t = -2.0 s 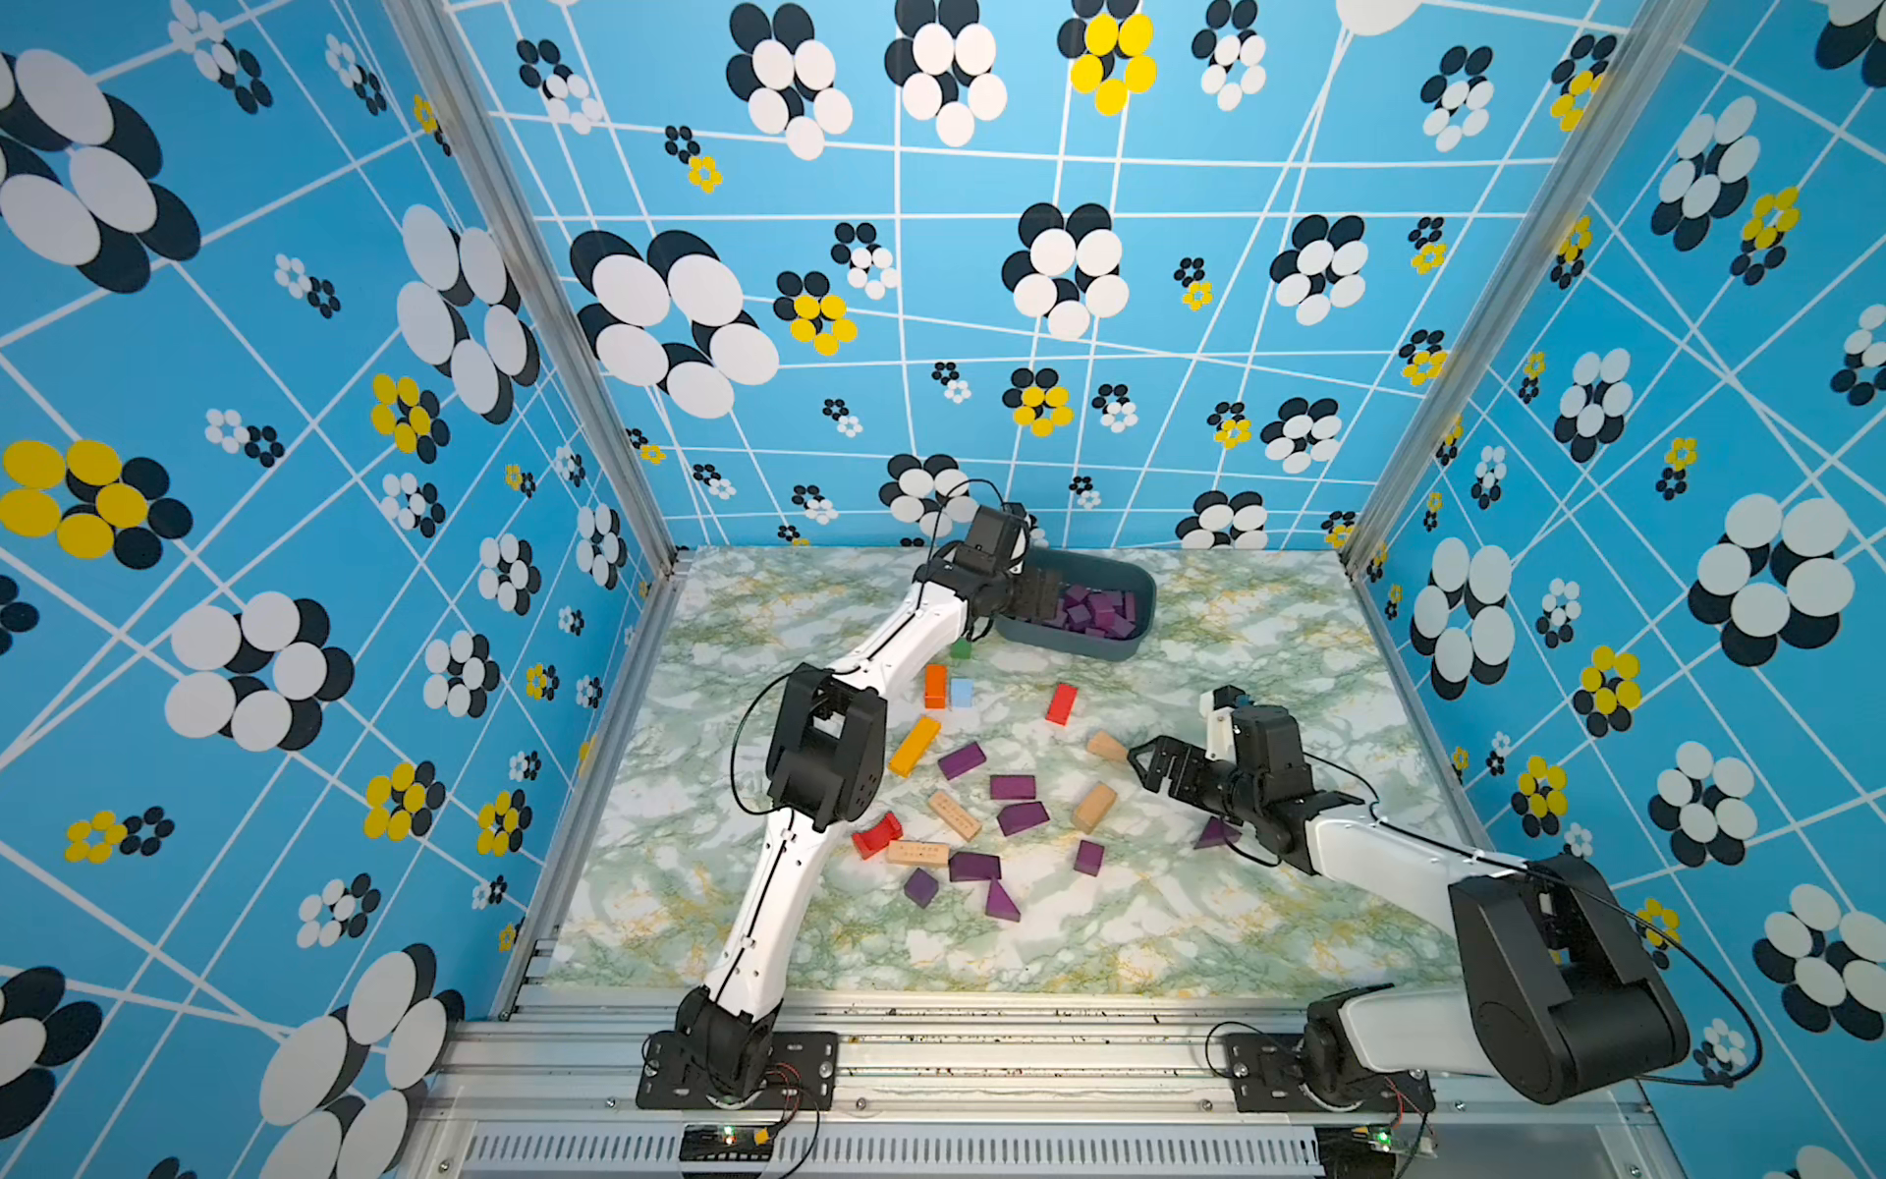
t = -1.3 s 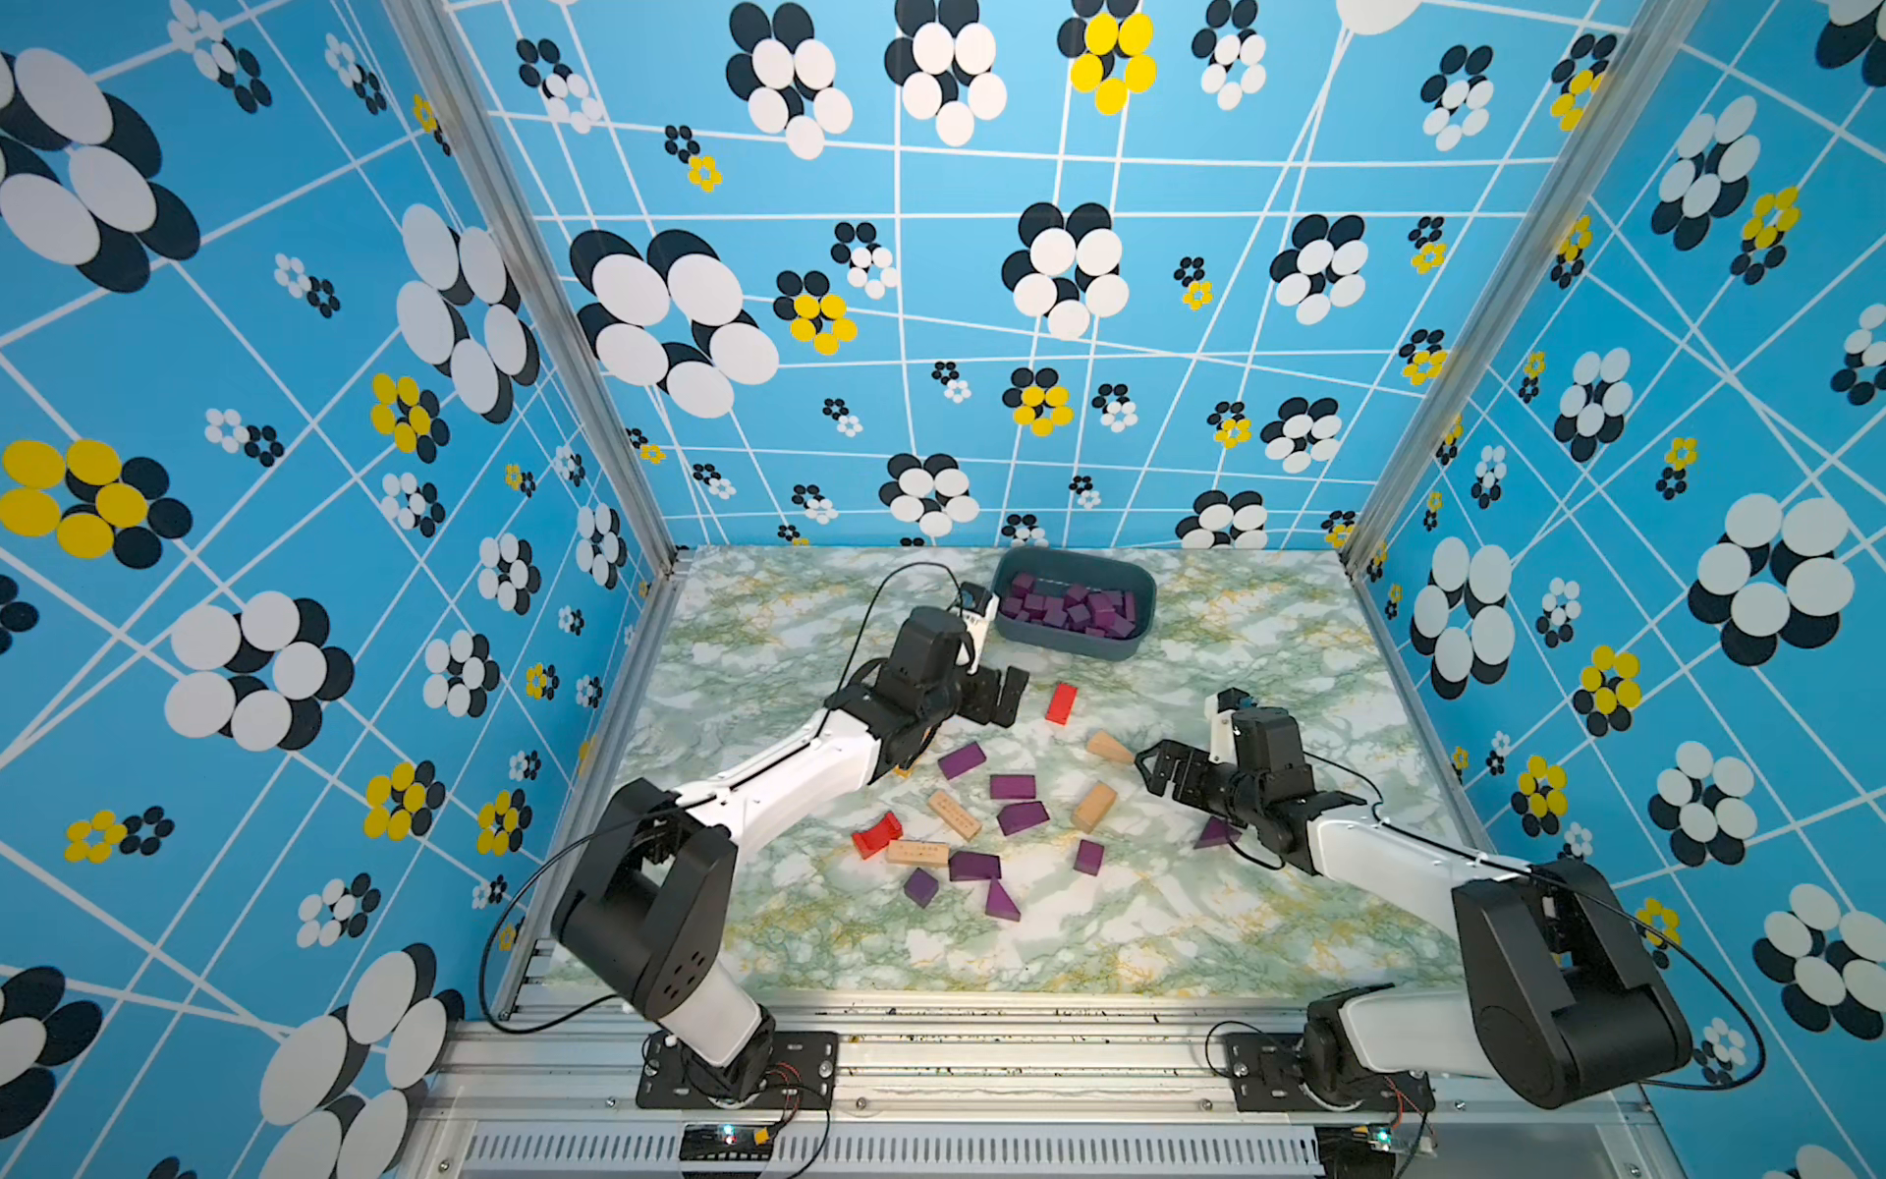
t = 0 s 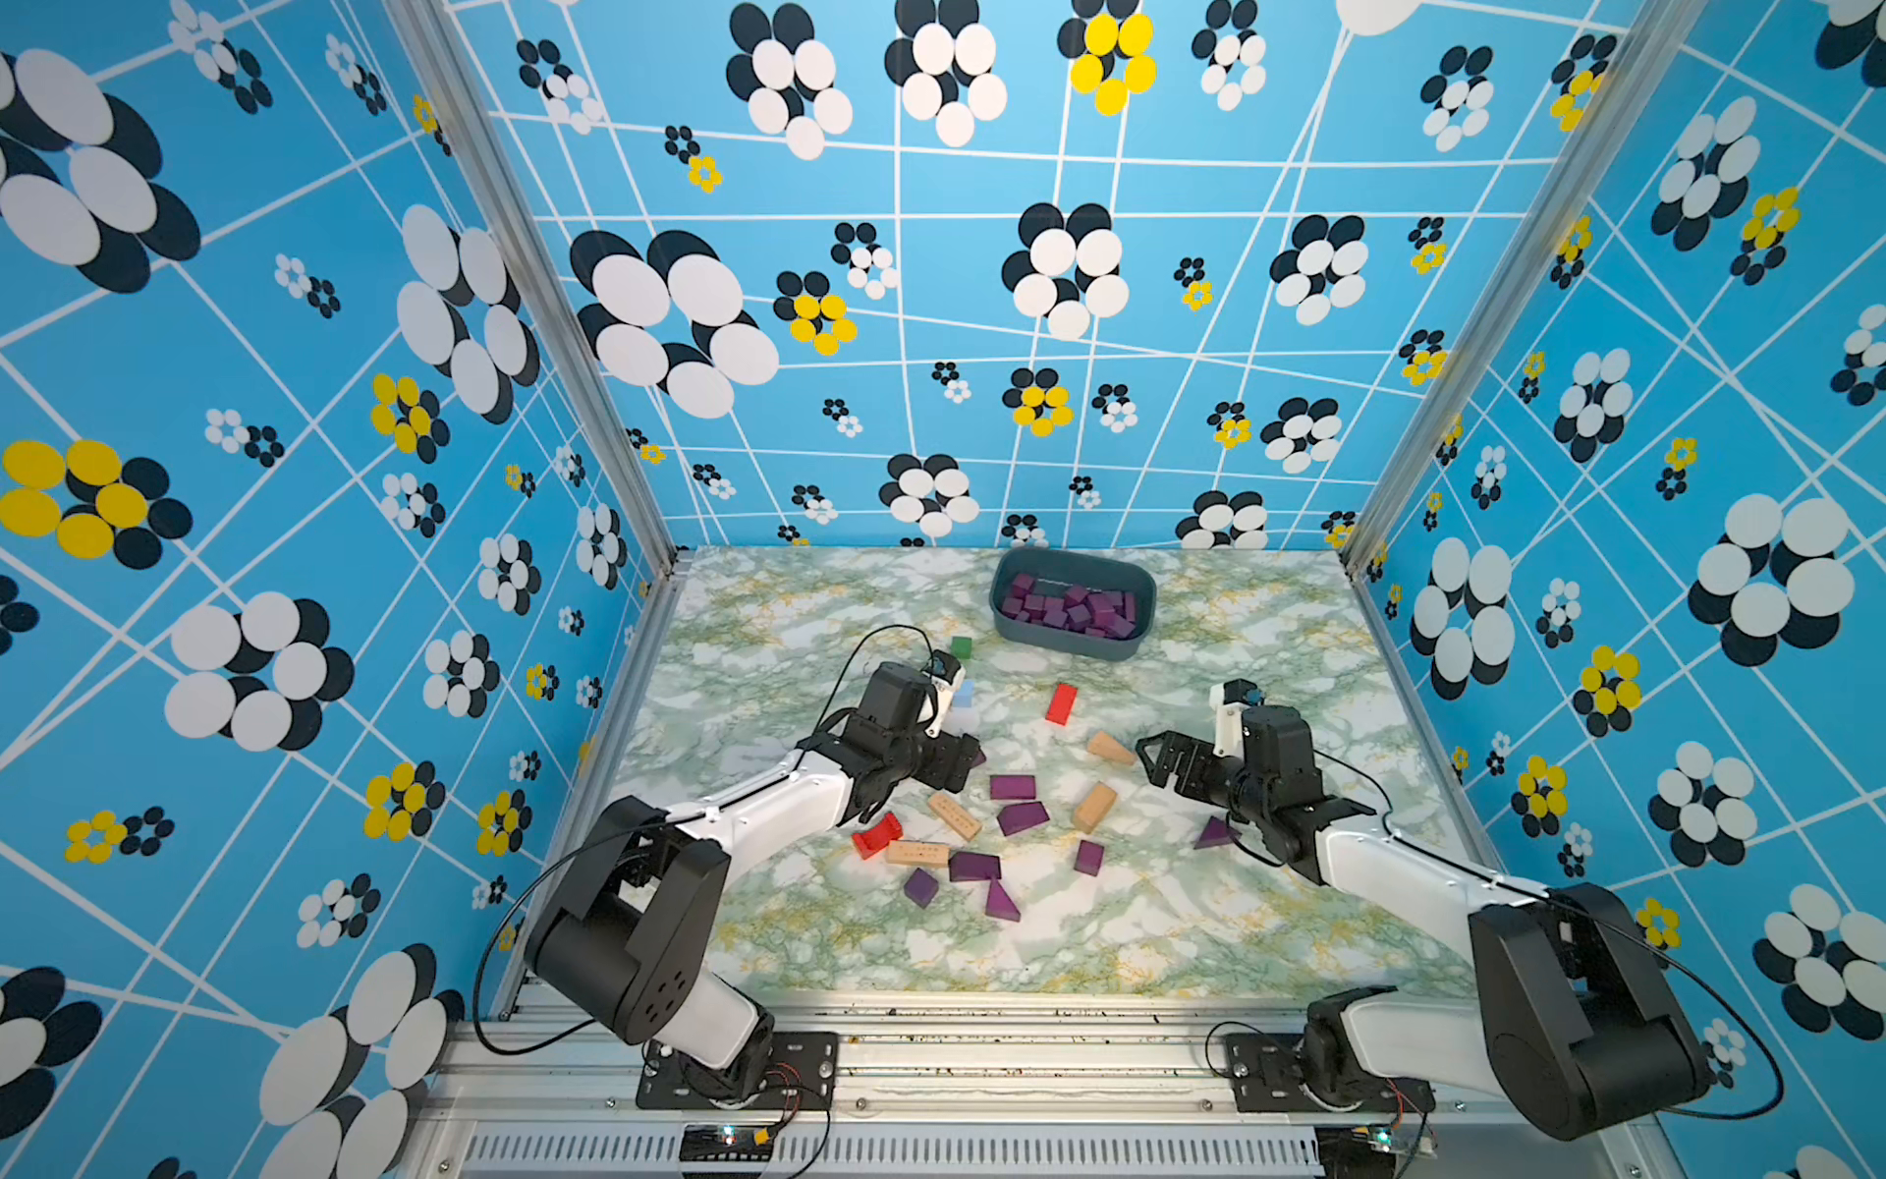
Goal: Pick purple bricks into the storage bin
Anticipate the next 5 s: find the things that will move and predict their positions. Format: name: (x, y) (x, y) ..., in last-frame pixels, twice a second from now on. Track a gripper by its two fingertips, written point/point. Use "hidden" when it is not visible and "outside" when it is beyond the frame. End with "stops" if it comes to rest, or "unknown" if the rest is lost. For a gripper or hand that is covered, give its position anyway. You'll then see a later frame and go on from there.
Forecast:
purple rectangular brick: hidden (964, 760) (964, 760) hidden hidden hidden (984, 707) hidden hidden hidden (1037, 604)
robot's left gripper: (924, 725)/(977, 750) (945, 731)/(977, 752) (963, 728)/(994, 746) (951, 749)/(982, 765) (945, 759)/(969, 771) (949, 755)/(967, 763) (990, 681)/(1009, 687) (1028, 626)/(1046, 630) (1033, 595)/(1051, 598) (1010, 590)/(1067, 602) (976, 620)/(1039, 638)

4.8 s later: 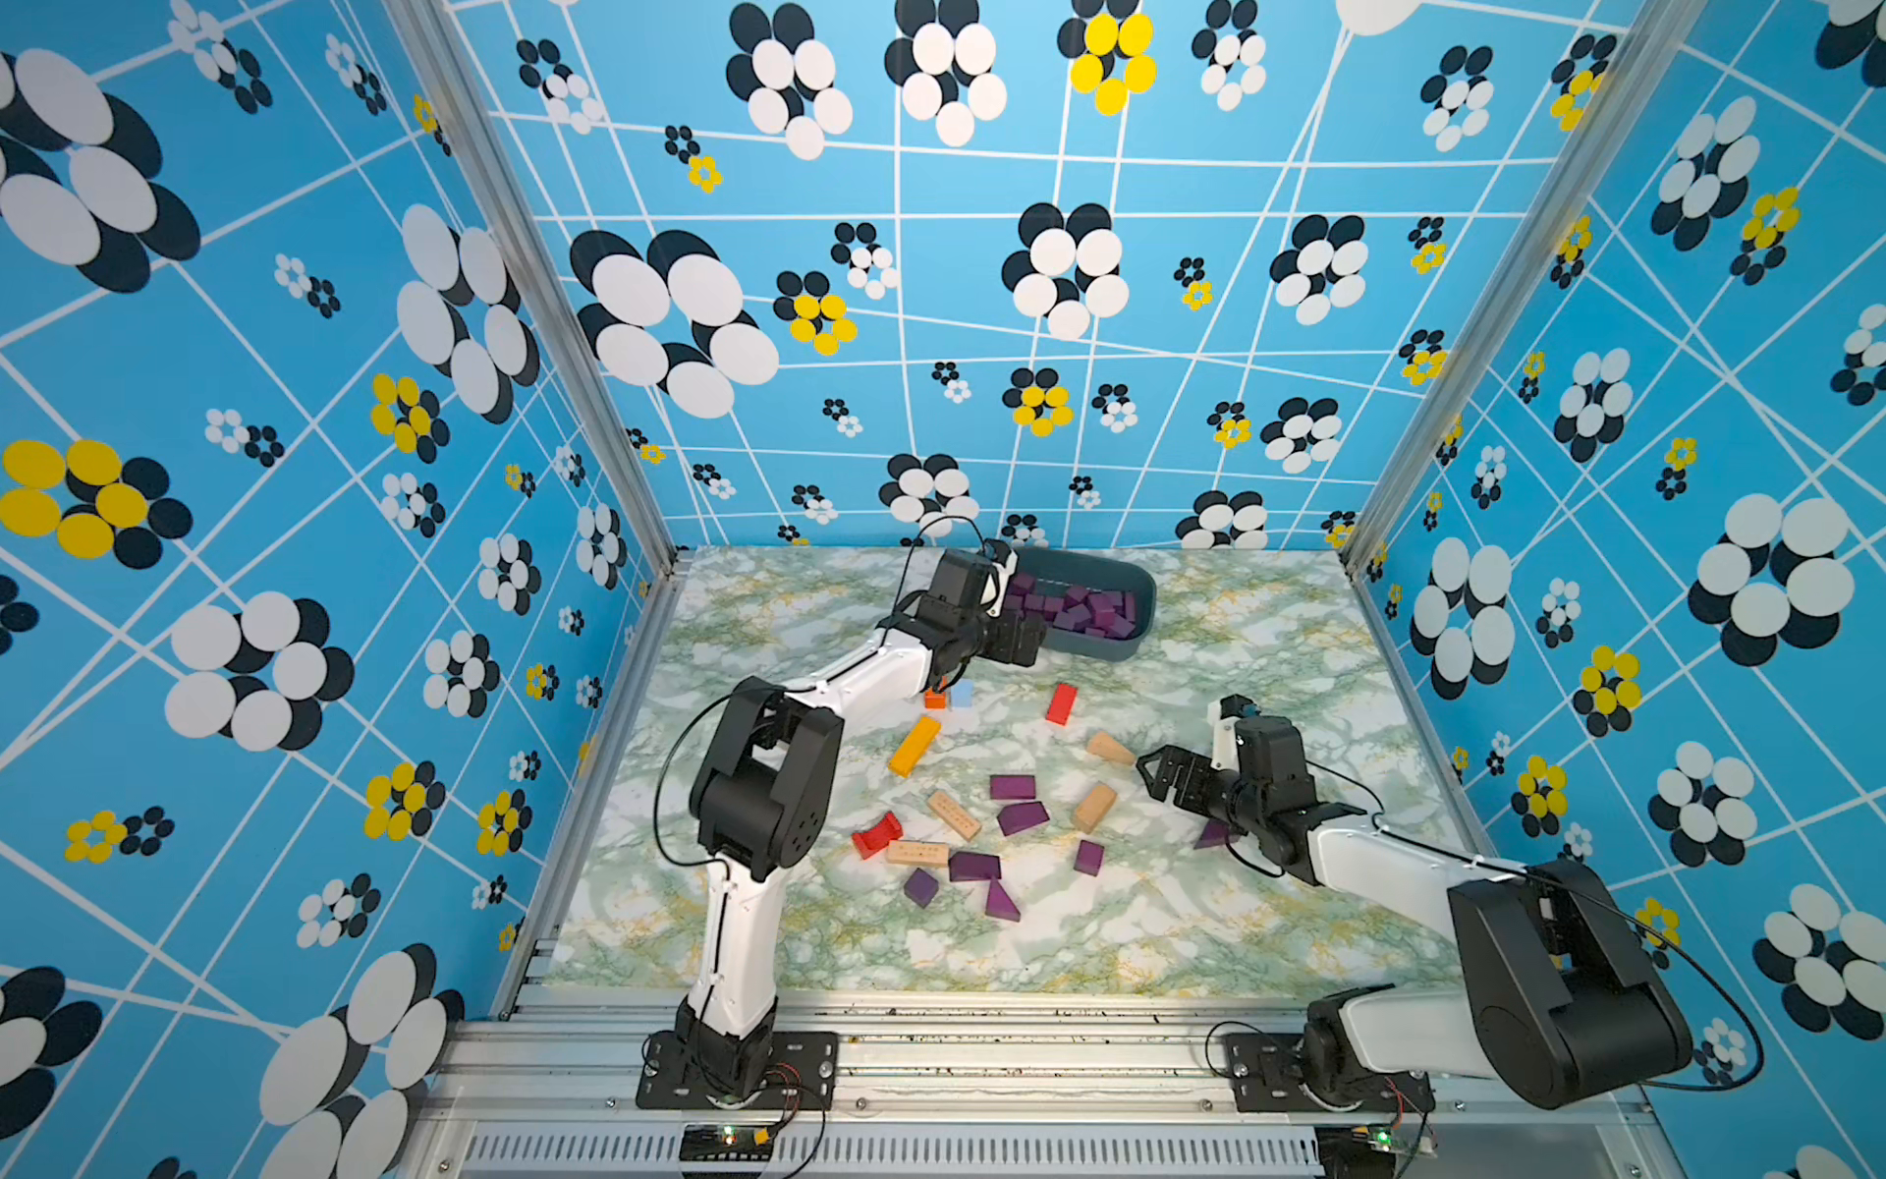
robot's left gripper: (986, 618)/(1045, 632) (957, 687)/(1020, 713) (949, 733)/(1006, 776) (962, 730)/(1017, 773) (961, 734)/(1016, 775) stops
robot's right gripper: (1140, 763)/(1194, 781) (1133, 760)/(1186, 769) (1174, 786)/(1228, 794) (1204, 809)/(1248, 820) (1192, 828)/(1234, 842) (1189, 827)/(1229, 838) (1183, 814)/(1215, 821) (1183, 808)/(1205, 813) (1153, 732)/(1174, 738) (1119, 596)/(1137, 602) (1113, 577)/(1149, 588)

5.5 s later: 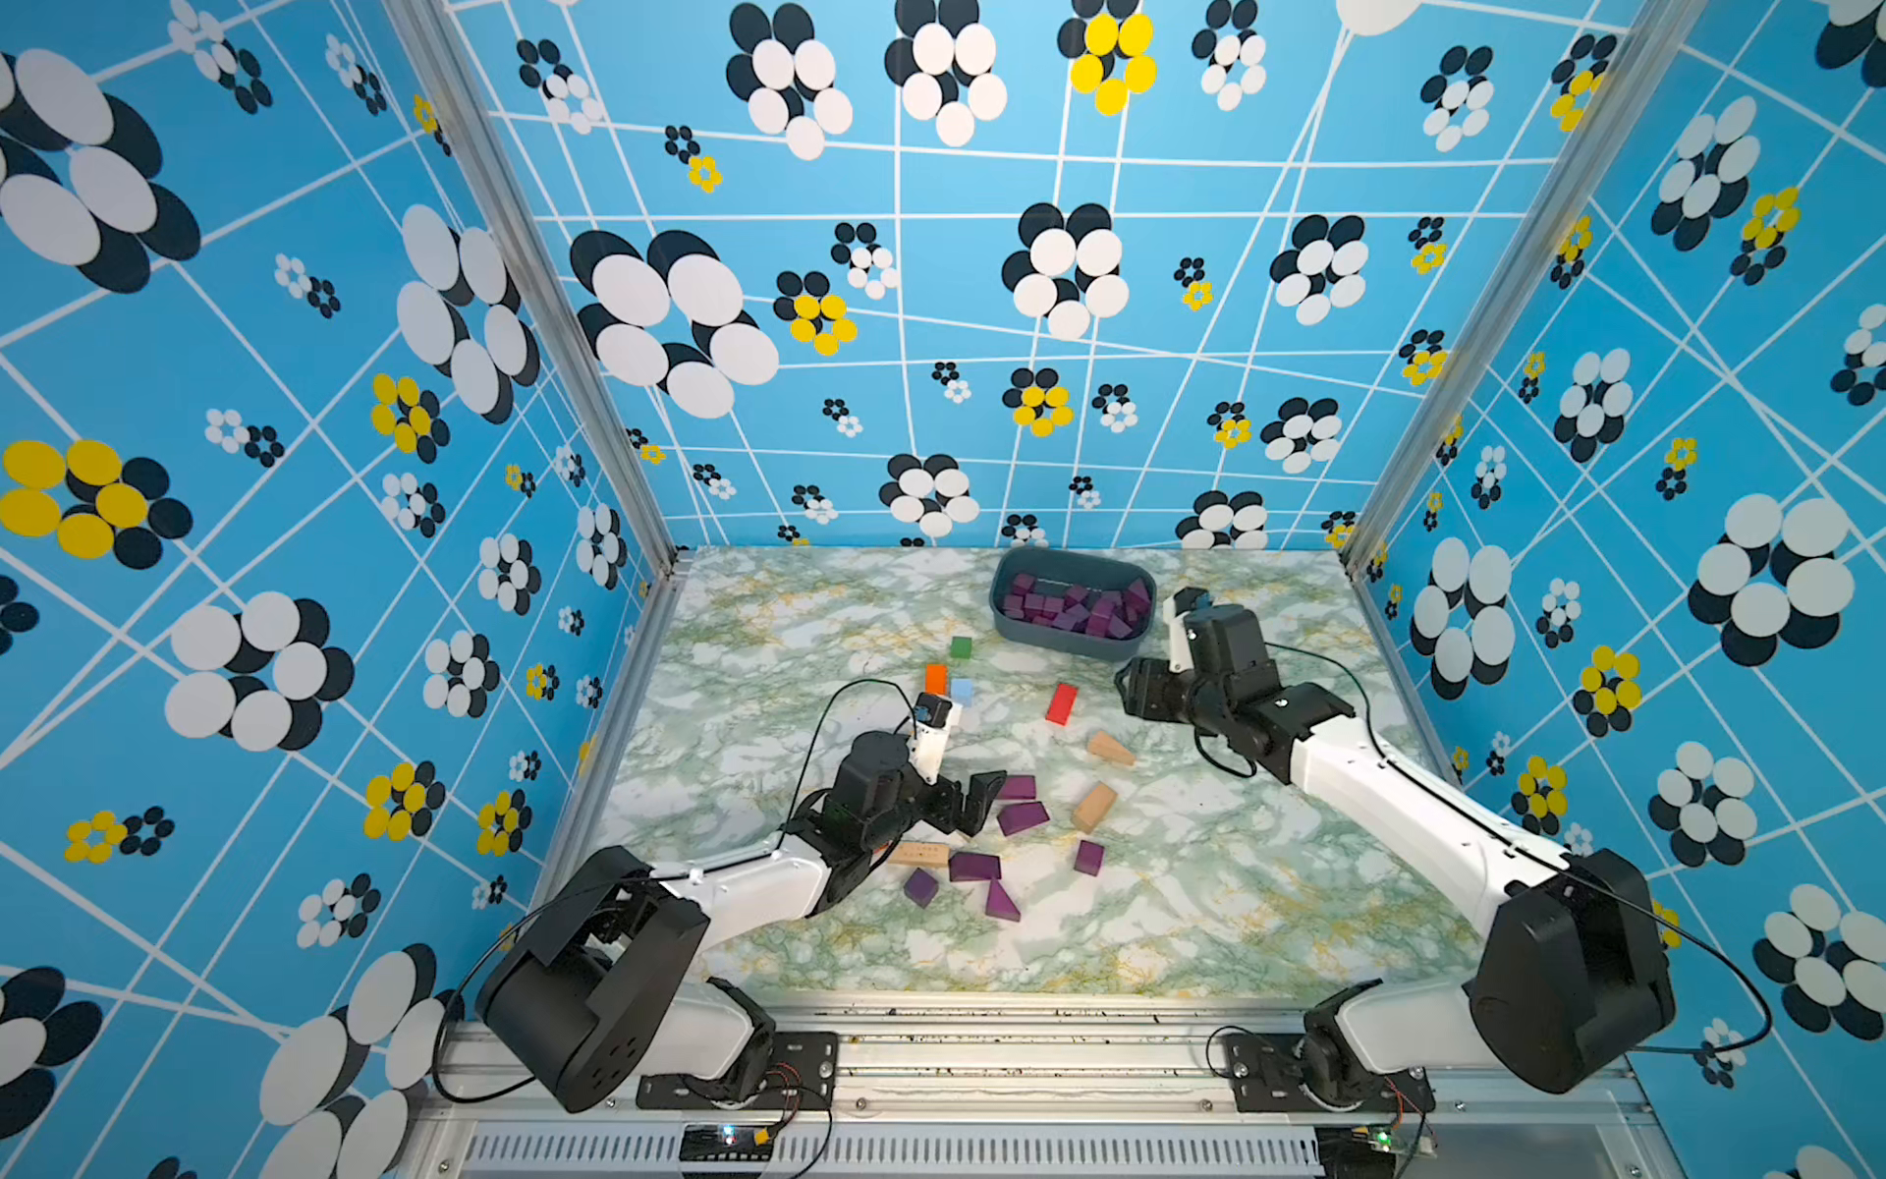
purple cube: (1087, 858) (1087, 858) (1087, 858) (1087, 858) hidden hidden hidden hidden hidden (1114, 601) (1114, 601)
robot's right gripper: (1118, 679)/(1160, 684) (1084, 790)/(1127, 792) (1071, 830)/(1105, 829) (1075, 845)/(1109, 844) (1074, 854)/(1104, 854) (1079, 868)/(1106, 867) (1068, 819)/(1089, 820) (1110, 612)/(1128, 618) (1109, 587)/(1147, 601) (1136, 626)/(1197, 644) (1161, 659)/(1220, 675)

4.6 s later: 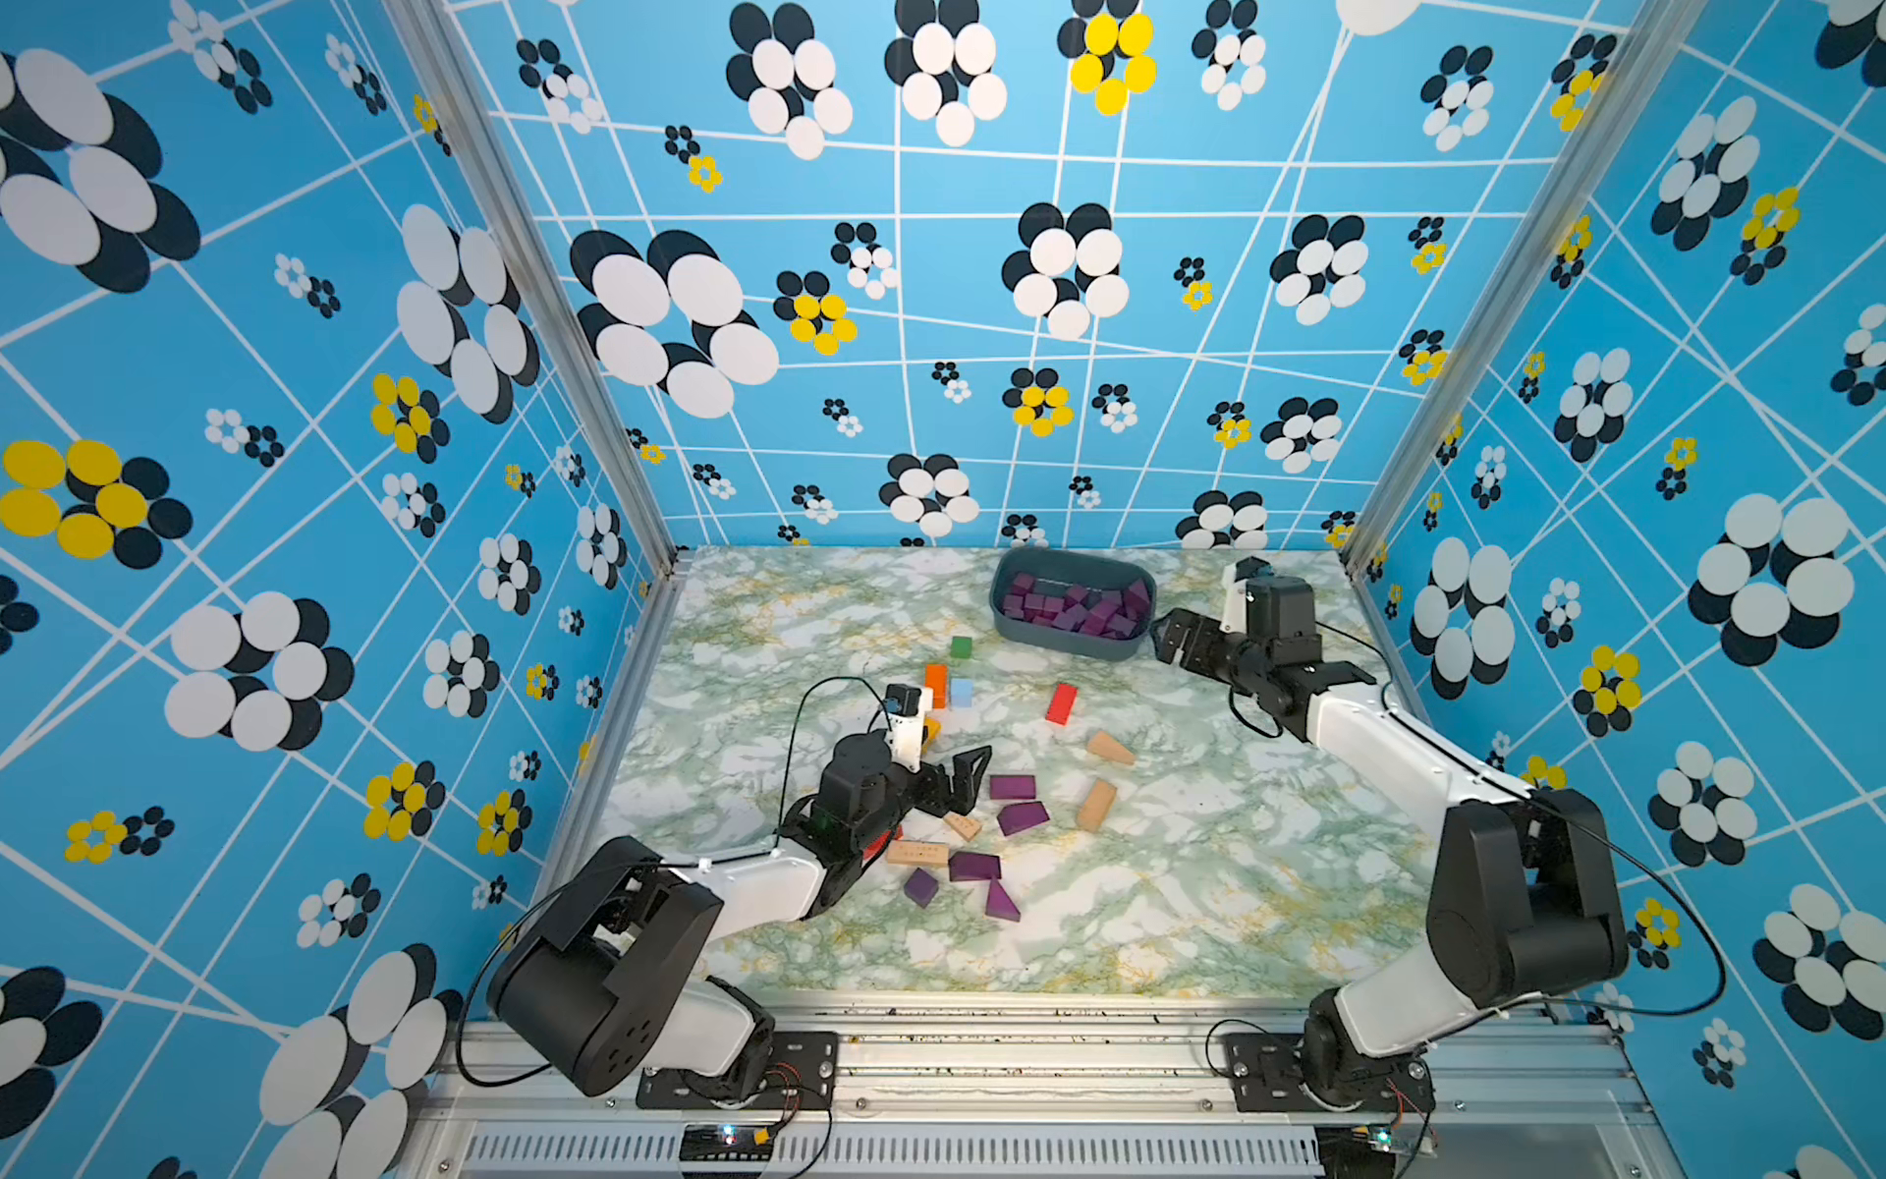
robot's left gripper: (929, 732)/(989, 751) (935, 729)/(992, 755) (932, 732)/(976, 752) (967, 721)/(1025, 753) (946, 762)/(1005, 800) (943, 766)/(1000, 804) (945, 768)/(996, 803) (948, 777)/(994, 810) (968, 766)/(1008, 798) (986, 761)/(1020, 790) (1002, 769)/(1017, 783)
robot's right gripper: (1152, 628)/(1211, 647) (1163, 660)/(1223, 674) (1160, 701)/(1219, 716) (1157, 727)/(1216, 740) (1154, 761)/(1213, 773) (1143, 760)/(1195, 775) stops

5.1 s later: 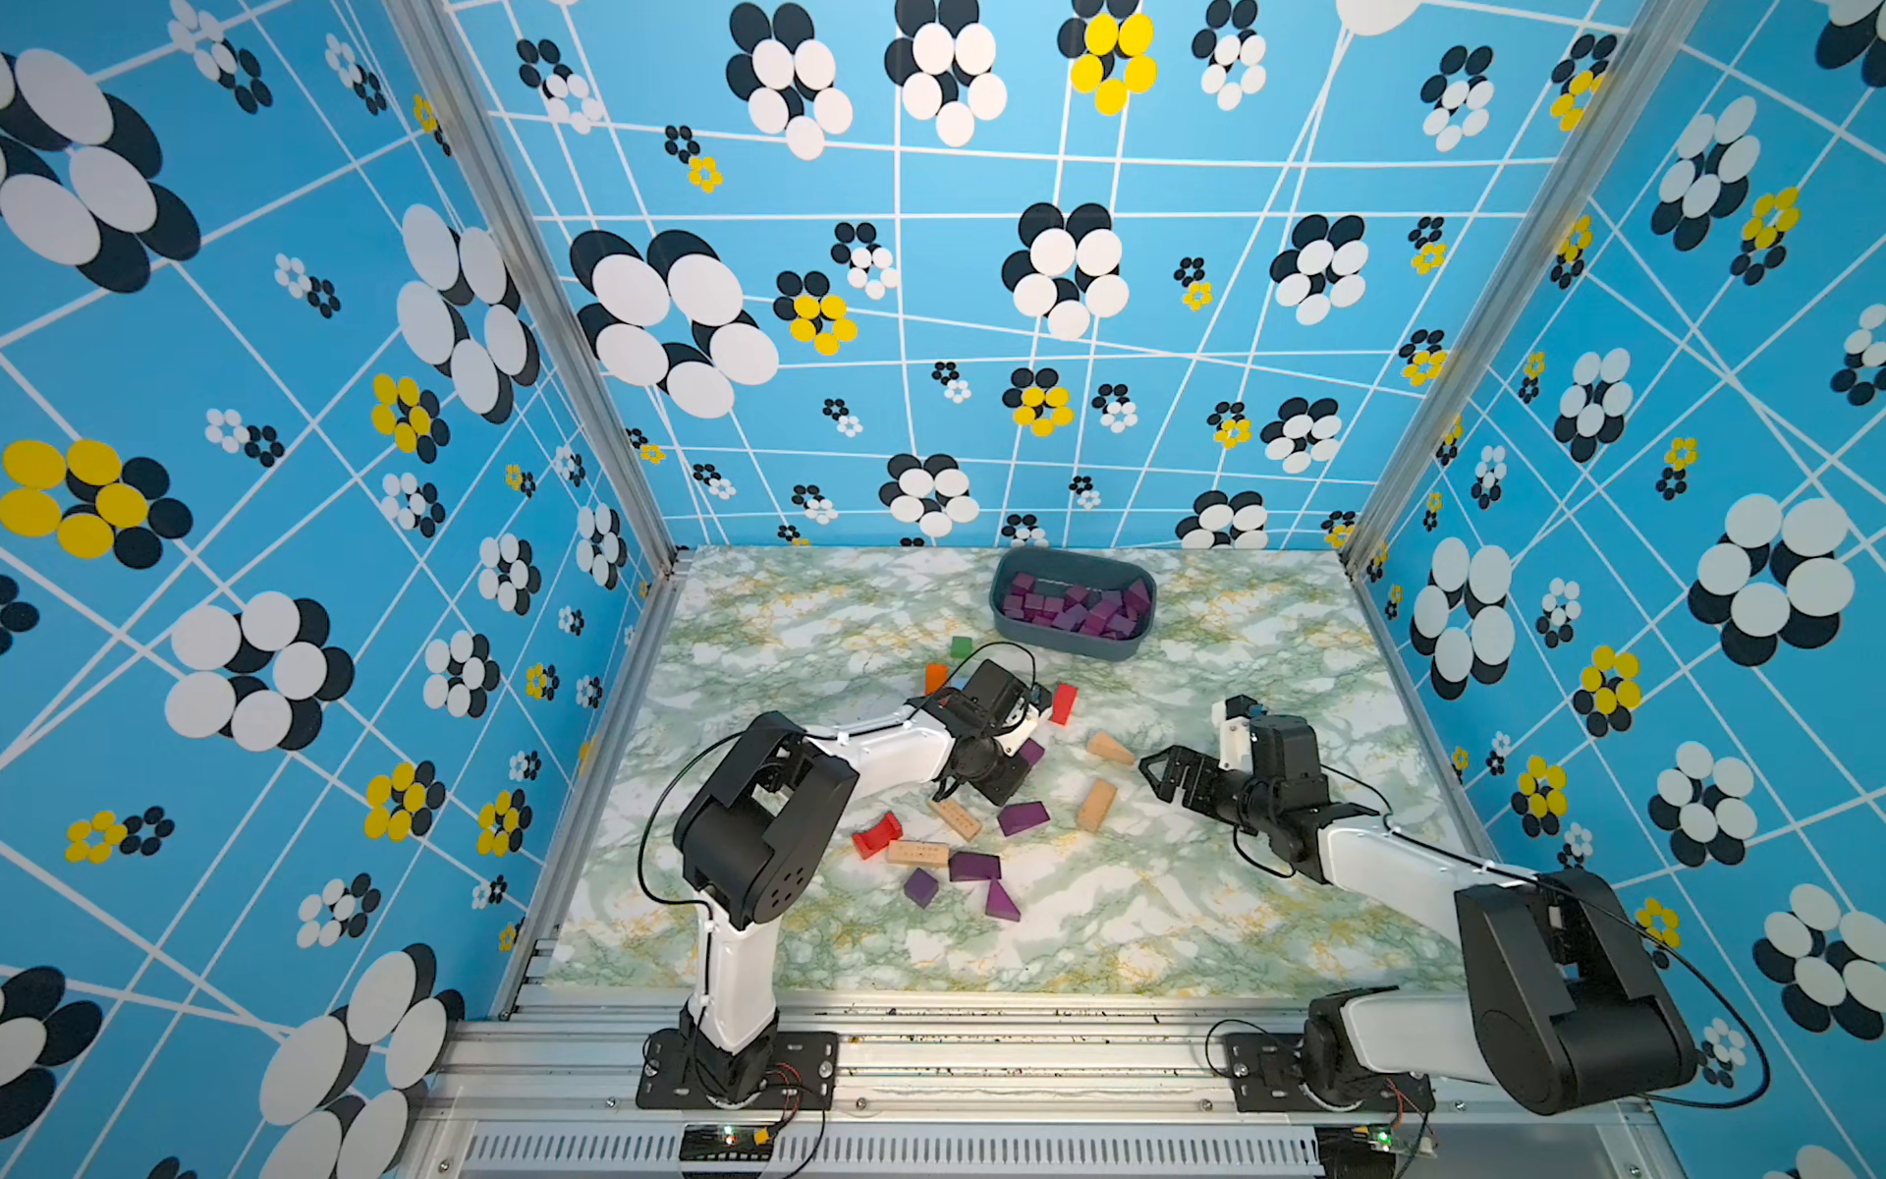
purple rectangular brick: (1020, 763) (1020, 763) (1024, 758) (1028, 752) hidden hidden hidden (1040, 610) stops
robot's left gripper: (1002, 769)/(1018, 782) (1003, 766)/(1021, 781) (1011, 757)/(1035, 775) (1030, 737)/(1046, 749) (1056, 599)/(1074, 608) (1032, 579)/(1073, 596) (998, 603)/(1056, 630) (919, 673)/(985, 705) (881, 761)/(943, 800) stops
robot's right gripper: (1142, 765)/(1194, 784) (1142, 765)/(1194, 784) (1142, 765)/(1194, 784) (1142, 765)/(1194, 784) (1142, 764)/(1193, 786) (1136, 763)/(1185, 787) (1138, 762)/(1185, 784) (1099, 767)/(1157, 761) (1048, 795)/(1093, 770) (1025, 826)/(1058, 792) (1027, 831)/(1061, 791)

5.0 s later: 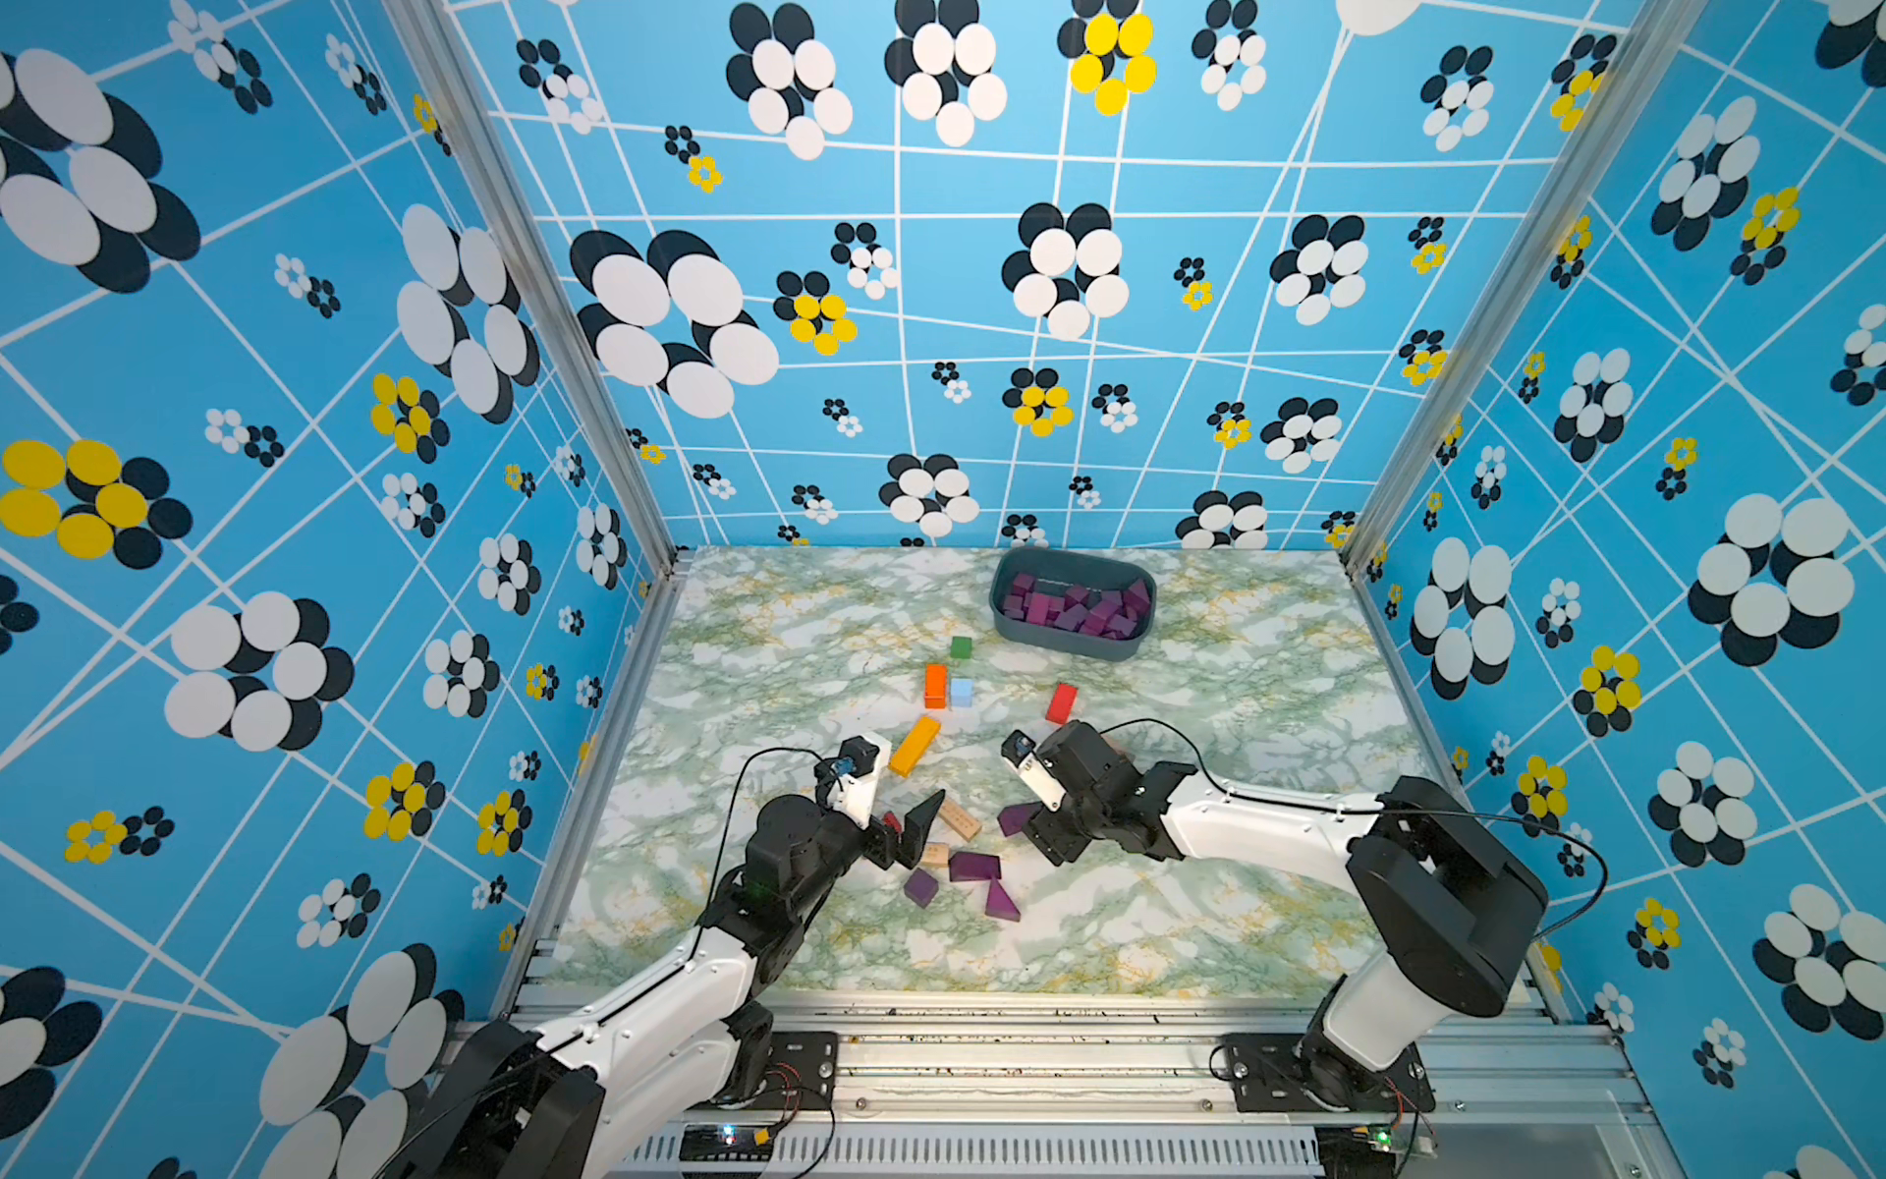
purple rectangular brick: (1023, 816) (1017, 814) (1018, 804) (1020, 788) (1020, 787) (1020, 787) (1022, 787) hidden (1090, 584) stops
robot's left gripper: (880, 755)/(942, 794) (879, 753)/(941, 792) (879, 753)/(941, 791) (876, 756)/(939, 792) (873, 754)/(936, 790) (871, 754)/(935, 789) (871, 754)/(935, 789) (871, 755)/(935, 789) (855, 765)/(921, 791) (856, 756)/(924, 777) (874, 794)/(943, 804)
robot's right gripper: (1027, 831)/(1061, 791) (1005, 823)/(1041, 783) (998, 808)/(1016, 790) (1047, 676)/(1066, 673) (1018, 716)/(1051, 711) (1000, 779)/(1036, 768) (1007, 781)/(1029, 774) (1026, 760)/(1044, 755) (1076, 601)/(1093, 603) (1076, 586)/(1113, 593) (1076, 666)/(1120, 664)

